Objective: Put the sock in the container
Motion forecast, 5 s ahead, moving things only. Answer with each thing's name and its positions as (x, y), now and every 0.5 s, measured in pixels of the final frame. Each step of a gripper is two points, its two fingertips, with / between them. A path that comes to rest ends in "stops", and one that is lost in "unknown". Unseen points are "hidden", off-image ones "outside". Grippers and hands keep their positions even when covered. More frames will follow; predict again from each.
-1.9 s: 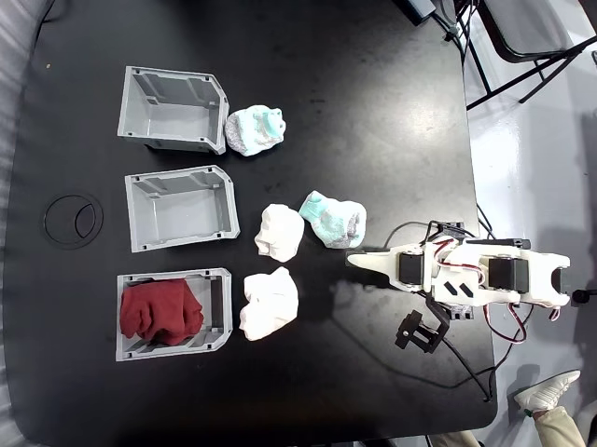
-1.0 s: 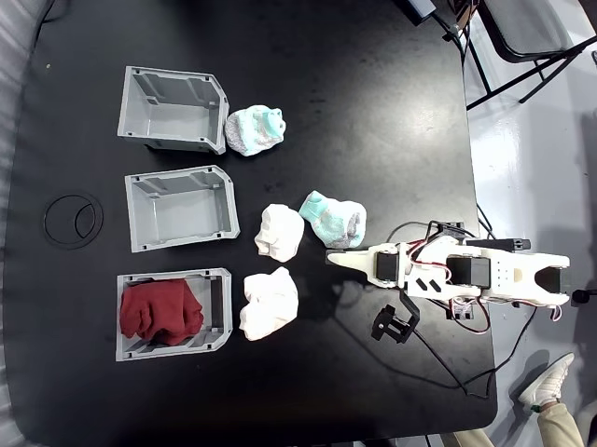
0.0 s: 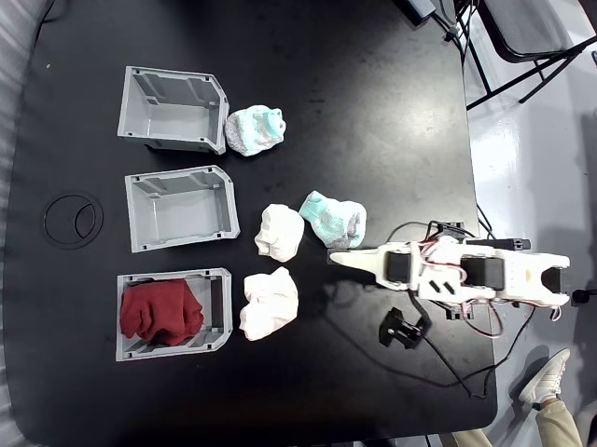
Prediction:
gripper: (331, 256)/(331, 256) (363, 260)/(363, 260) (344, 235)/(344, 235) (345, 221)/(345, 222) (344, 224)/(344, 224) (346, 199)/(346, 199) (341, 195)/(341, 195) (338, 195)/(324, 199) (347, 202)/(317, 211) (346, 208)/(317, 217) (342, 210)/(314, 218)

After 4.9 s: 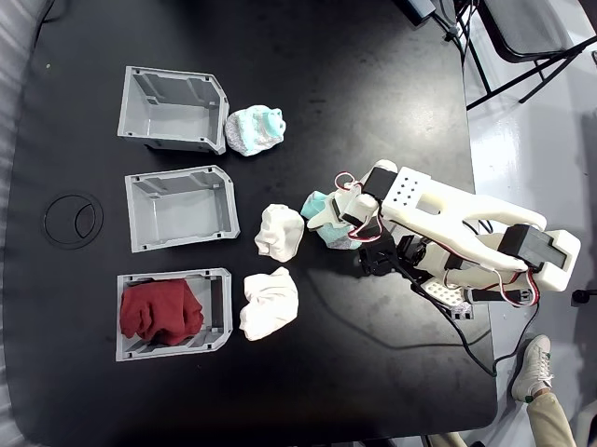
teal, white and grey sock: (334, 222) (325, 201) (315, 181) (256, 185) (200, 190) (181, 195) (175, 199) (181, 206) (186, 208) stops
gripper: (342, 210)/(313, 219) (342, 210)/(339, 211) (321, 180)/(319, 181) (264, 178)/(262, 179) (200, 188)/(197, 189) (182, 193)/(180, 194) (184, 202)/(179, 203) (202, 208)/(173, 216) (222, 208)/(213, 210) (249, 203)/(249, 203) (331, 229)/(331, 229)

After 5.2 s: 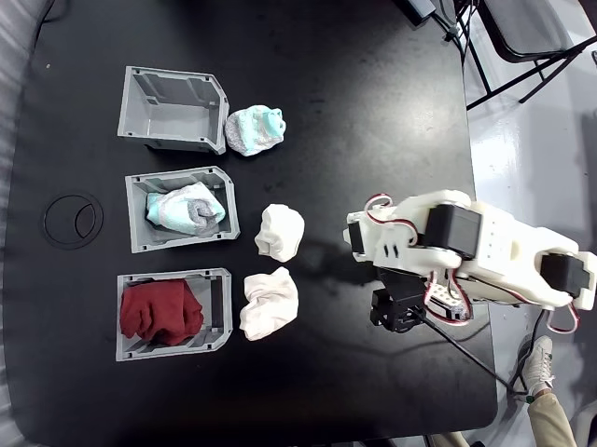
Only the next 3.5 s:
gripper: (340, 231)/(340, 231) (326, 231)/(326, 231) (322, 243)/(322, 243) (329, 242)/(329, 242) (337, 245)/(337, 246) (338, 237)/(338, 237) stops

